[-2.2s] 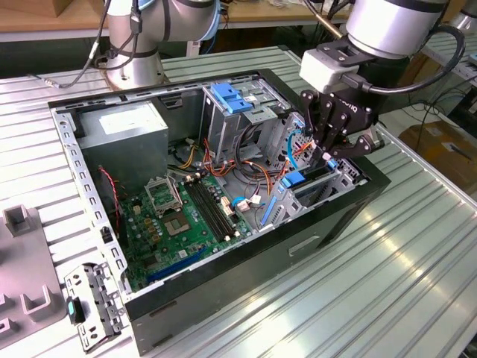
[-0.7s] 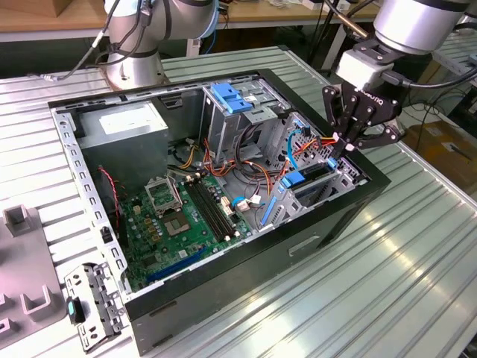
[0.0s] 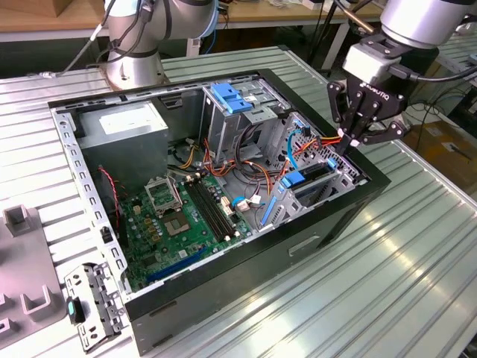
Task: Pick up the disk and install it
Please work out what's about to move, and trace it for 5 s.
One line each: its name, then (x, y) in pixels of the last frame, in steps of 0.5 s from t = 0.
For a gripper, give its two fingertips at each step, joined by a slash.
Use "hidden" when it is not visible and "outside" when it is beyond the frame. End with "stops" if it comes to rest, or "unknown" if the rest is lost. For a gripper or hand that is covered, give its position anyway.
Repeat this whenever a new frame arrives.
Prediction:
gripper: (343, 149)/(343, 150) (348, 145)/(348, 145) (351, 143)/(351, 143) (354, 141)/(355, 141) (356, 140)/(356, 140) (358, 139)/(358, 139) (361, 137)/(361, 137) (361, 136)/(361, 137) (361, 136)/(361, 136) stops

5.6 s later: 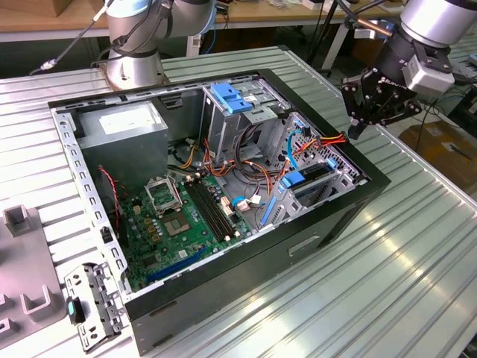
gripper: (354, 132)/(354, 132) (353, 132)/(354, 132) (353, 132)/(353, 132) (352, 133)/(352, 133) (350, 133)/(351, 133) (344, 129)/(348, 130) (340, 127)/(350, 129) (340, 129)/(351, 130) (344, 132)/(355, 133) (343, 135)/(354, 135) (346, 135)/(350, 135)

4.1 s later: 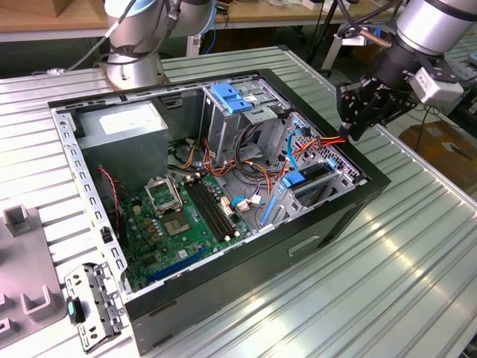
gripper: (344, 133)/(354, 133) (343, 135)/(354, 135) (347, 135)/(350, 135) (348, 132)/(352, 133) (348, 132)/(351, 133) (348, 133)/(351, 133) (348, 133)/(351, 133) (347, 133)/(351, 133) (346, 133)/(349, 134) (345, 134)/(348, 134) (341, 136)/(344, 136)

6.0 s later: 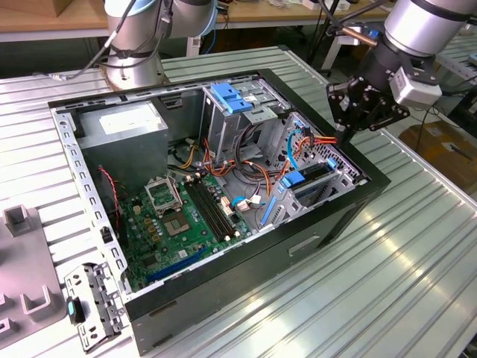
black SATA power connector with coloured wires: (339, 140) (339, 141) (338, 142) (338, 143) (337, 143) (336, 144) (334, 145) (333, 146) stops
gripper: (341, 137)/(344, 138) (342, 138)/(345, 139) (342, 138)/(346, 139) (343, 139)/(347, 140) (340, 140)/(343, 142) (339, 141)/(343, 142) (338, 142)/(341, 144) (336, 143)/(340, 145) stops

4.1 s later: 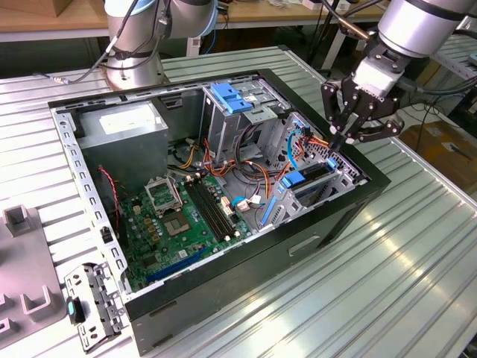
black SATA power connector with coloured wires: (331, 146) (330, 146) (330, 146) (329, 147) (328, 147) (327, 148) (325, 149) (324, 149) (323, 151) (320, 153) (317, 154)
gripper: (334, 144)/(338, 146) (334, 144)/(337, 146) (333, 144)/(337, 146) (334, 144)/(336, 147) (334, 144)/(336, 147) (334, 144)/(336, 147) (334, 144)/(336, 147) (333, 145)/(335, 148) (328, 148)/(331, 150) (326, 150)/(329, 153) (323, 152)/(325, 155)

